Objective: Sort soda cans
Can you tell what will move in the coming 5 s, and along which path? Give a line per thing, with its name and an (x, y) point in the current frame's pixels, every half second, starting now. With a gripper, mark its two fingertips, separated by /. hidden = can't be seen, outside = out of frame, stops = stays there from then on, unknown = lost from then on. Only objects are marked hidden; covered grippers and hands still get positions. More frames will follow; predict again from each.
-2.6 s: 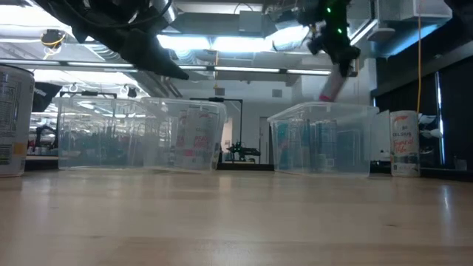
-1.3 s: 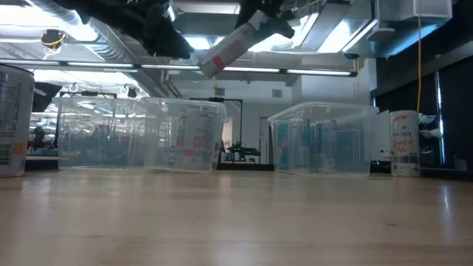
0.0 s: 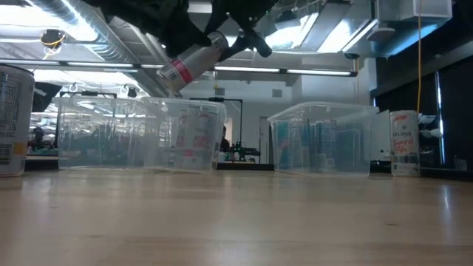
white can with pink band: (193, 62) (192, 63) (191, 65) (190, 66) (188, 65) (186, 66) (196, 54) (200, 81) (206, 83) (206, 81) (206, 78)
robot's left gripper: (208, 57)/(210, 46) (208, 58)/(211, 50) (206, 63)/(211, 52) (211, 70)/(217, 59) (212, 69)/(216, 62) (209, 63)/(212, 57) (215, 47)/(218, 40) (214, 72)/(218, 69) (221, 73)/(225, 70) (223, 69)/(224, 64) (224, 68)/(224, 61)
robot's right gripper: (218, 57)/(205, 39) (221, 57)/(207, 40) (219, 56)/(205, 39) (215, 61)/(200, 43) (215, 62)/(198, 40) (231, 32)/(216, 8) (241, 25)/(227, 1) (238, 26)/(225, 3) (238, 36)/(223, 15) (241, 59)/(223, 37) (227, 56)/(209, 32)

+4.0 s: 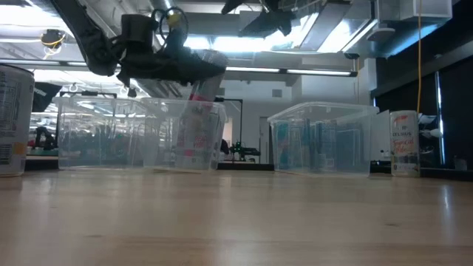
white can with pink band: (206, 83) (206, 81) (206, 78) (206, 77) (207, 77) (208, 87) (207, 110) (204, 124) (197, 127) (186, 135) (180, 138)
robot's left gripper: (221, 73)/(225, 70) (223, 69)/(224, 64) (224, 68)/(224, 61) (224, 66)/(224, 58) (224, 67)/(224, 58) (209, 69)/(209, 58) (186, 83)/(188, 73) (185, 88)/(187, 79) stops
robot's right gripper: (238, 36)/(223, 15) (241, 59)/(223, 37) (227, 56)/(209, 32) (222, 72)/(201, 53) (220, 69)/(204, 56) (224, 69)/(208, 57) (217, 97)/(199, 88) (215, 110)/(196, 101) (213, 112)/(192, 99) (216, 113)/(191, 97) (218, 92)/(197, 75)

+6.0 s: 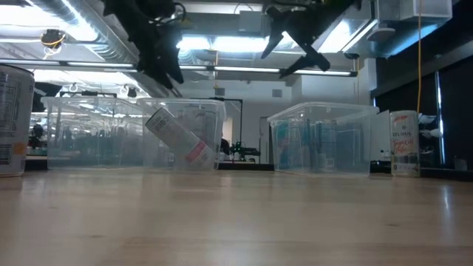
white can with pink band: (180, 139) (180, 139) (180, 139) (180, 139) (181, 139) (183, 138) (187, 138) (193, 137) (198, 137) (204, 137) (206, 137)
robot's left gripper: (173, 89)/(182, 84) (163, 95)/(175, 85) (161, 105)/(175, 93) (156, 110)/(171, 99) (158, 112)/(173, 101) (160, 112)/(175, 100) (167, 111)/(181, 99) (188, 109)/(201, 95) (207, 102)/(217, 89) (197, 53)/(204, 38) (176, 44)/(179, 29)
robot's right gripper: (280, 78)/(263, 59) (275, 93)/(257, 72) (259, 103)/(242, 79) (246, 123)/(231, 100) (235, 117)/(225, 92) (232, 110)/(223, 86) (225, 122)/(216, 97) (224, 124)/(214, 99) (224, 124)/(214, 100) (226, 115)/(216, 91) (266, 63)/(254, 38)

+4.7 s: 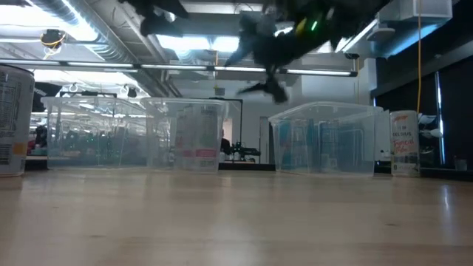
silver-white Celsius can: hidden hidden hidden hidden hidden hidden hidden hidden (268, 57) (267, 78) (265, 114)
robot's left gripper: (183, 36)/(188, 19) (181, 54)/(184, 41) (197, 57)/(195, 42) (193, 69)/(187, 54) (193, 67)/(188, 52) (193, 67)/(187, 53) (193, 67)/(187, 53) (193, 67)/(187, 54) (195, 63)/(189, 49) (194, 67)/(191, 52) (189, 77)/(186, 63)
robot's right gripper: (234, 98)/(223, 73) (290, 51)/(277, 29) (345, 56)/(321, 47) (450, 31)/(406, 51) outside outside outside outside/(461, 74) (348, 38)/(325, 23) (269, 75)/(244, 55) (283, 96)/(253, 93)

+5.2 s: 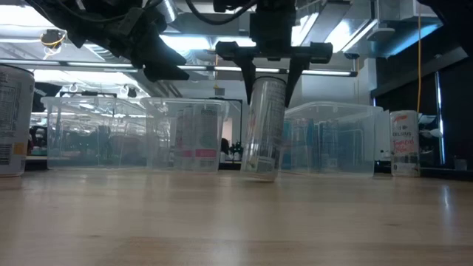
silver-white Celsius can: (264, 129) (260, 129) (256, 130) (253, 130) (253, 130) (253, 130) (253, 130) (253, 130) (253, 130) (243, 102) (215, 50)
robot's left gripper: (189, 77)/(185, 64) (190, 76)/(186, 63) (190, 75)/(186, 62) (194, 68)/(190, 55) (208, 56)/(205, 34) (226, 53)/(219, 29) (242, 72)/(250, 53) (255, 88)/(263, 69) (258, 108)/(266, 94) (251, 99)/(254, 90) (222, 16)/(228, 5)
robot's right gripper: (285, 106)/(255, 105) (285, 108)/(240, 103) (300, 46)/(260, 39) (328, 25)/(298, 7) (310, 54)/(293, 24) (294, 52)/(280, 20) (292, 55)/(278, 24) (305, 69)/(292, 40) (304, 70)/(291, 40) stops

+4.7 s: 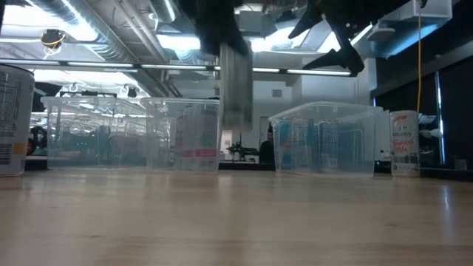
silver-white Celsius can: (236, 83) (199, 39) (152, 69) (147, 93) (142, 117) (138, 136) stops
robot's left gripper: (242, 63)/(246, 53) (194, 20)/(203, 17) (153, 57)/(165, 60) (148, 92)/(161, 92) (141, 114)/(155, 113) (138, 121)/(155, 120) (145, 76)/(159, 73) (123, 69)/(136, 60) (84, 61)/(100, 52) (59, 74)/(65, 70) (36, 89)/(33, 87)

